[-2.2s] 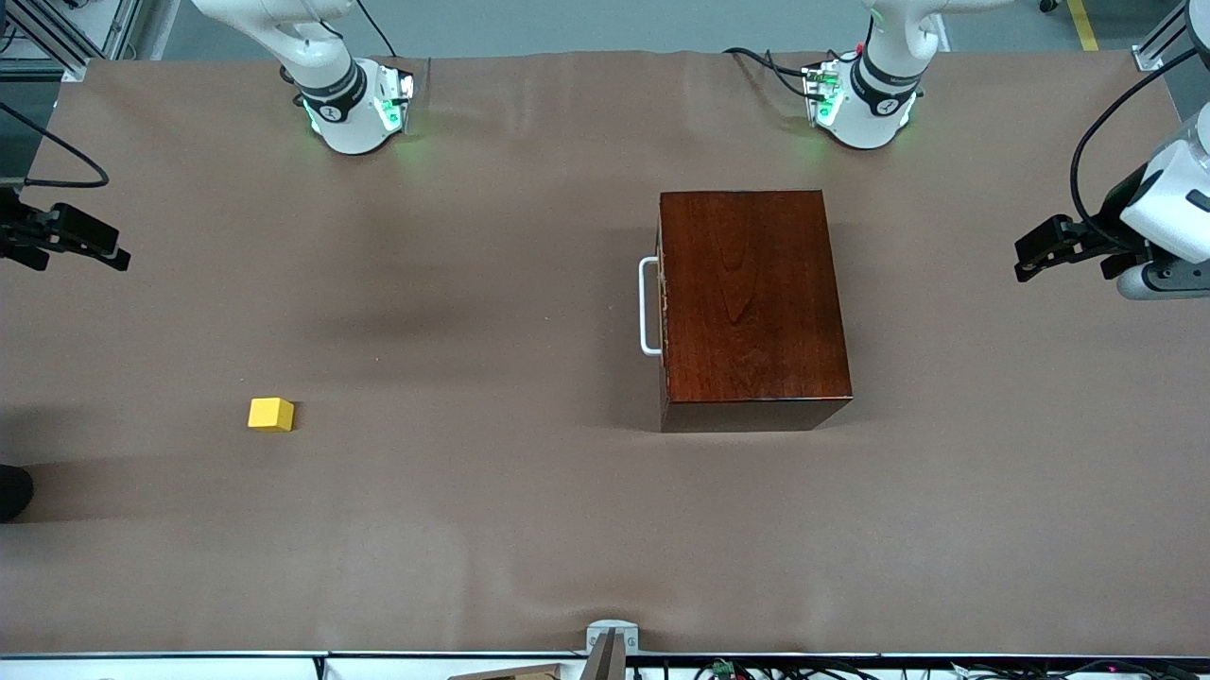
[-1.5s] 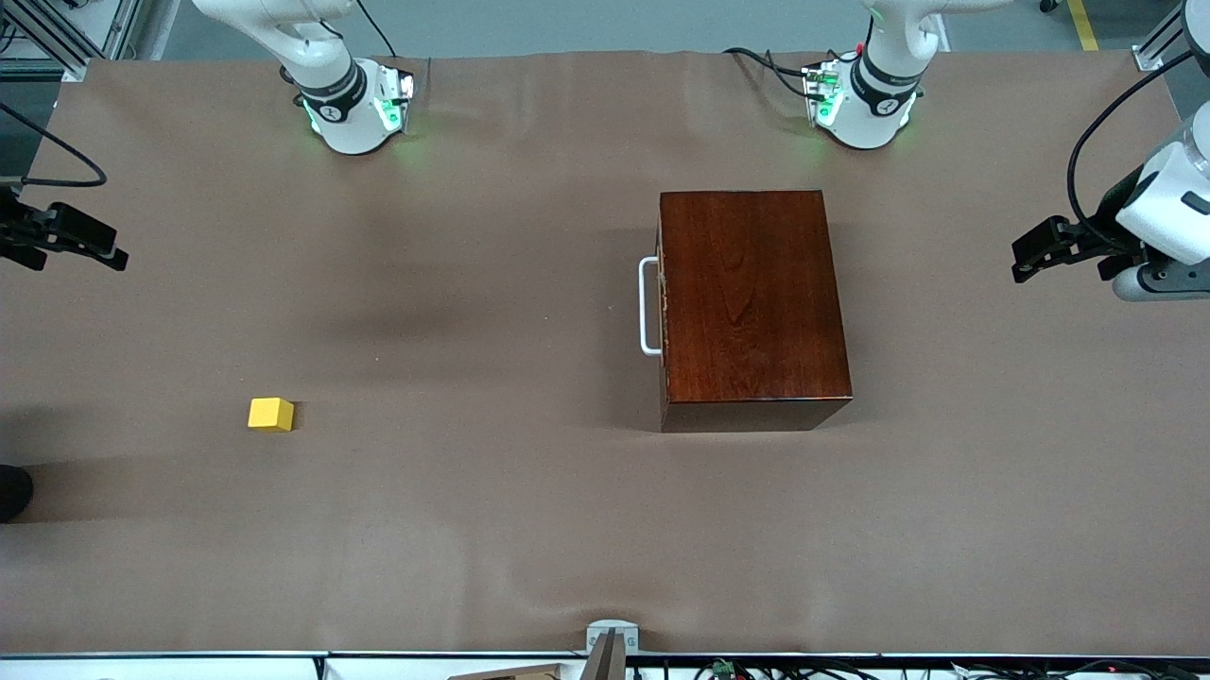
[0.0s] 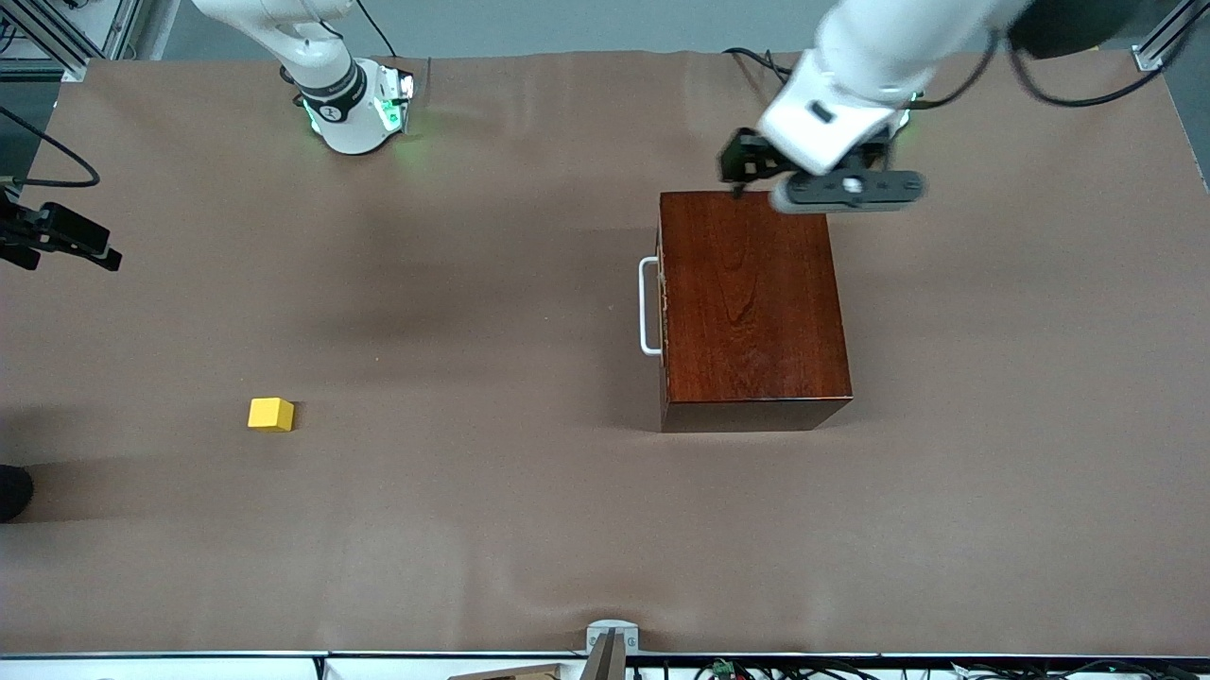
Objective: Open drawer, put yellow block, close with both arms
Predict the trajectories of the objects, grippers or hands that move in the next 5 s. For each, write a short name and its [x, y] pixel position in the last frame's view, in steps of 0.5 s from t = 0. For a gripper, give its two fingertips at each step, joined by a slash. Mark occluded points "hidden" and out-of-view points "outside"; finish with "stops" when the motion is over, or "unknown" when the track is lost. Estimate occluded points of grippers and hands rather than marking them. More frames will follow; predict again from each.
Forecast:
wooden drawer with white handle: [734, 308] [734, 308] [734, 308] [734, 308] [734, 308] [734, 308] [734, 308] [729, 308] [715, 308] [701, 308] [688, 308]
robot's left gripper: [740, 194]/[815, 192] [595, 188]/[663, 183] [578, 222]/[639, 216] [576, 260]/[632, 259] [581, 277]/[634, 276] [594, 291]/[645, 290] [599, 300]/[649, 298] [591, 310]/[642, 305] [576, 315]/[627, 310] [558, 317]/[610, 313] [543, 318]/[596, 314]

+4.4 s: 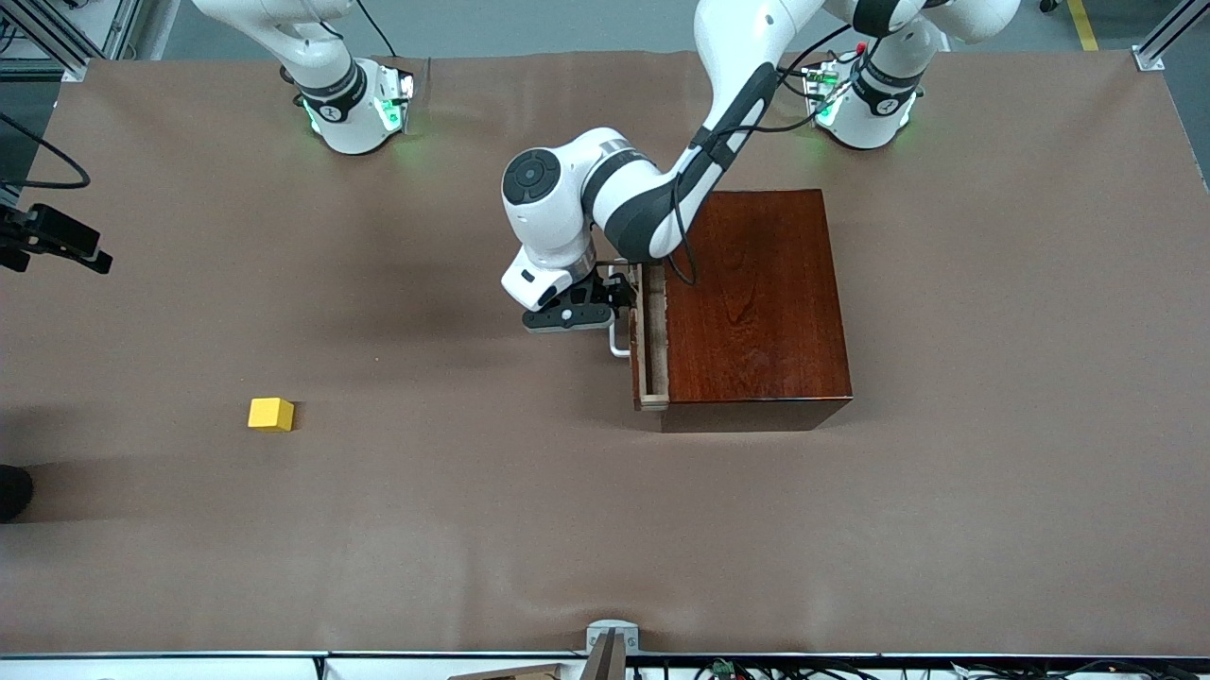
wooden drawer with white handle: [705, 308] [690, 308] [683, 308] [666, 308] [648, 308] [640, 308] [623, 308] [629, 308] stops
robot's left gripper: [561, 317]/[613, 313] [547, 317]/[599, 313] [539, 319]/[592, 315] [524, 314]/[576, 312] [505, 312]/[558, 311] [498, 311]/[551, 310] [472, 302]/[527, 306] [471, 301]/[525, 304] [491, 315]/[544, 314] [491, 314]/[544, 313] [495, 302]/[549, 299]
robot's right gripper: [29, 265]/[106, 266] [35, 274]/[112, 275] [45, 282]/[121, 282] [54, 288]/[131, 284] [61, 290]/[137, 283] [105, 302]/[180, 282] [124, 322]/[192, 283] [158, 335]/[217, 294] [156, 337]/[214, 297] [175, 363]/[235, 343] [206, 400]/[259, 396]

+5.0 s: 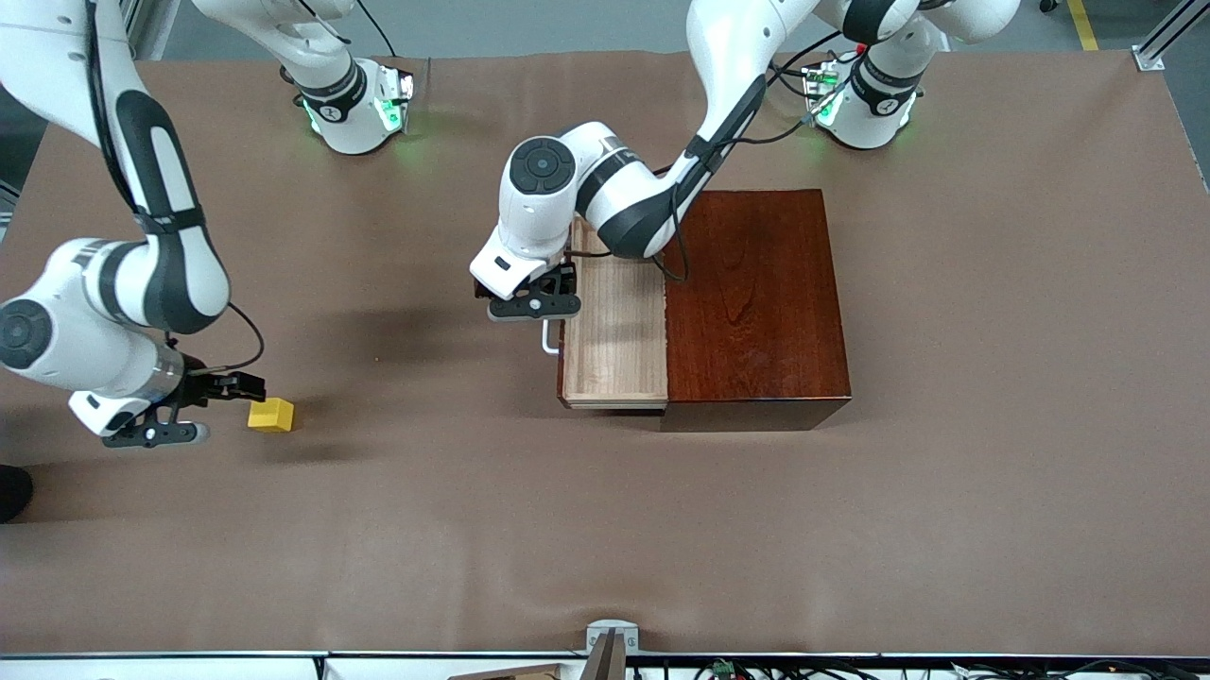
yellow block: [270, 414] [270, 414] [270, 415] [260, 428] [288, 428] [385, 413] [473, 381] [559, 349] [606, 330] [615, 324] [616, 321]
robot's left gripper: [495, 302]/[549, 299] [487, 295]/[546, 292] [621, 261]/[689, 244] [813, 262]/[885, 249] [962, 278]/[1036, 270] [983, 276]/[1058, 271] stops
robot's right gripper: [206, 400]/[259, 396] [235, 413]/[285, 412] [251, 414]/[287, 413] [248, 430]/[278, 428] [243, 437]/[275, 422] [371, 421]/[400, 396] [449, 390]/[470, 358] [560, 359]/[567, 325] [609, 339]/[605, 309] [612, 337]/[609, 308] [615, 337]/[615, 297]

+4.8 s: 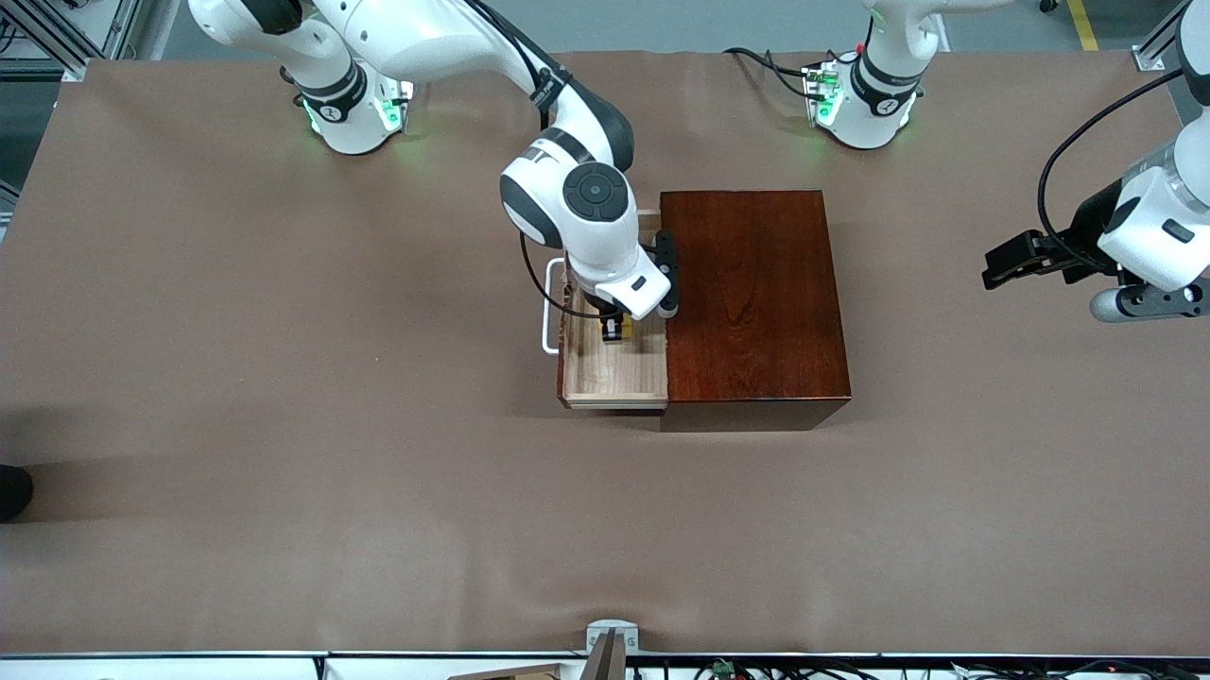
wooden drawer with white handle: [637, 308] [637, 308] [637, 308] [637, 308] [637, 308] [637, 308] [639, 308] [642, 308] [652, 308] [696, 308] [734, 308]
robot's left gripper: [989, 283]/[1063, 277] [983, 279]/[1057, 274] [966, 279]/[1043, 286] [798, 250]/[867, 278] [615, 193]/[660, 243] [526, 221]/[532, 277] [537, 271]/[532, 322] [550, 279]/[546, 329] [565, 284]/[562, 335] [613, 292]/[616, 345] [653, 307]/[659, 360]
robot's right gripper: [613, 335]/[612, 306] [614, 342]/[614, 291] [528, 355]/[545, 298] [326, 370]/[374, 313] [136, 357]/[207, 316] [99, 281]/[175, 267] [89, 269]/[164, 273] [66, 267]/[140, 275] [67, 268]/[141, 276] [59, 268]/[133, 276] [46, 269]/[120, 279]

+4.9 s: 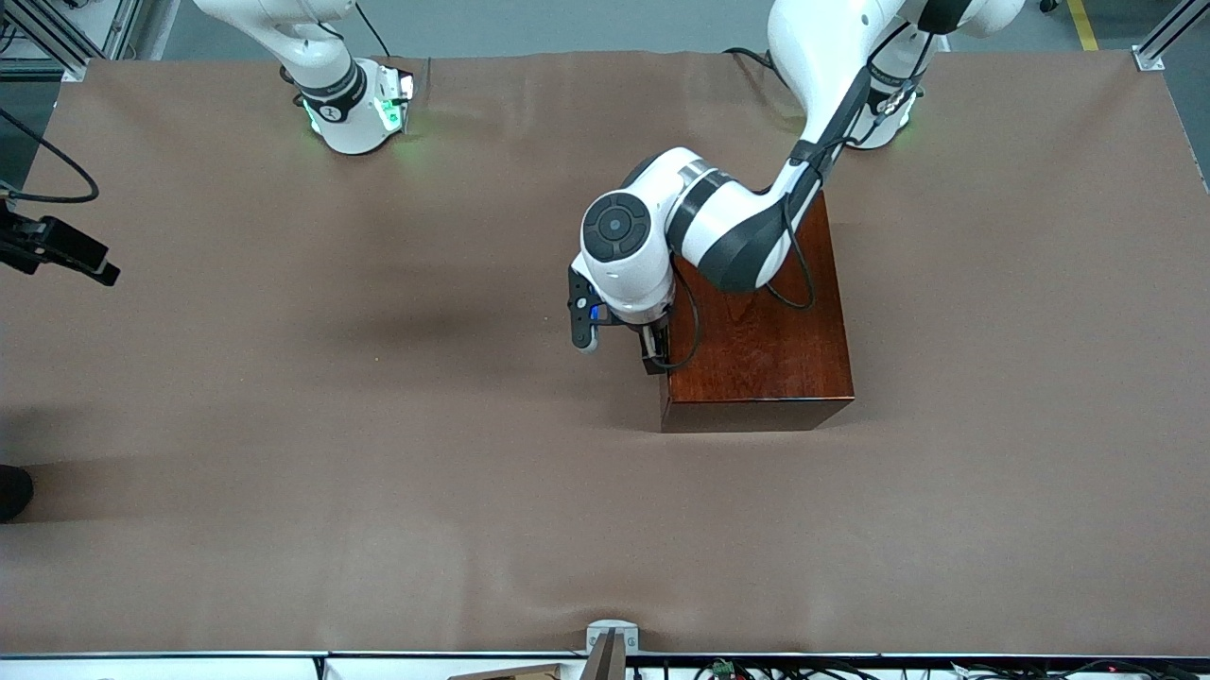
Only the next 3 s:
robot's left gripper: [653, 307]/[658, 360] [655, 307]/[661, 361] [654, 309]/[659, 362] [596, 290]/[636, 334] [724, 269]/[796, 288] [925, 285]/[1005, 286] [1020, 293]/[1100, 298]
robot's right gripper: [39, 267]/[113, 278] [77, 274]/[153, 280] [53, 282]/[132, 287] [55, 286]/[135, 291] [57, 272]/[134, 279] [71, 279]/[146, 287] [70, 279]/[145, 287]

